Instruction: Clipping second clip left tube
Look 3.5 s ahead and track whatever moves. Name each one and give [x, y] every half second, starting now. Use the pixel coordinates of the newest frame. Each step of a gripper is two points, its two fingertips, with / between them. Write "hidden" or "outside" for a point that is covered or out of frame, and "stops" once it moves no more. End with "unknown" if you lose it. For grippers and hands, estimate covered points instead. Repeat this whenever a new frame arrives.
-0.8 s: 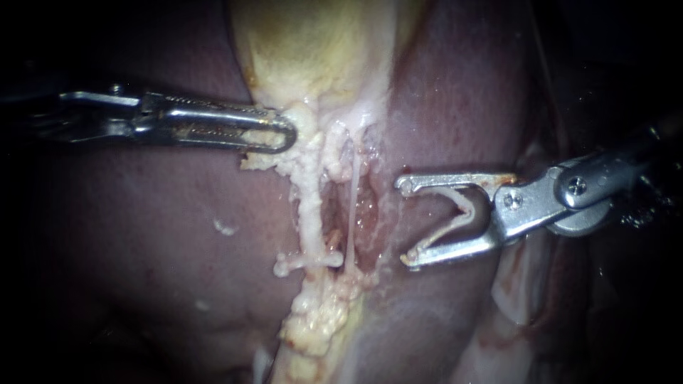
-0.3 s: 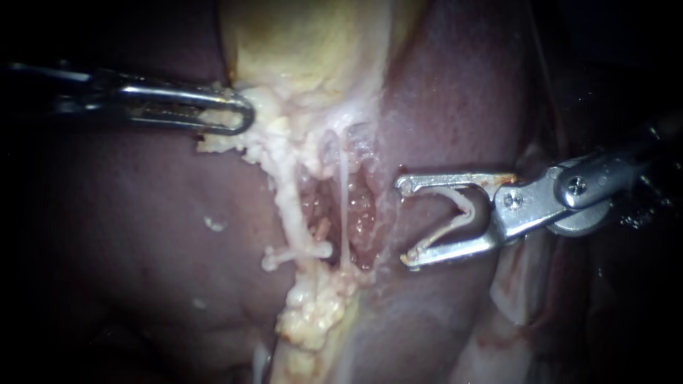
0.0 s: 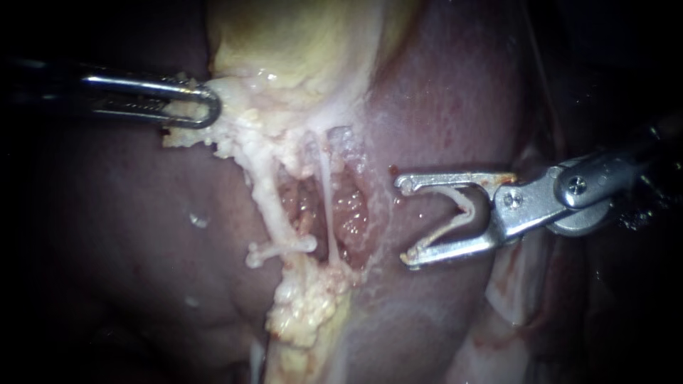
white surgical clip: [441, 220] [411, 223] [351, 244] [318, 250] [286, 257] [280, 281] [270, 287] [266, 280]
white surgical clip: [282, 250] [282, 250] [286, 252] [284, 255] [281, 255] [274, 276] [272, 281] [273, 275]
left gripper: [220, 108]/[212, 98] [221, 111]/[213, 100] [229, 114]/[222, 103] [232, 115]/[224, 105] stops
right gripper: [397, 183]/[404, 259] [369, 188]/[371, 265] [315, 215]/[316, 286] [284, 221]/[283, 290] [246, 228]/[252, 295] [238, 256]/[246, 323] [230, 273]/[234, 312] [226, 272]/[227, 291]

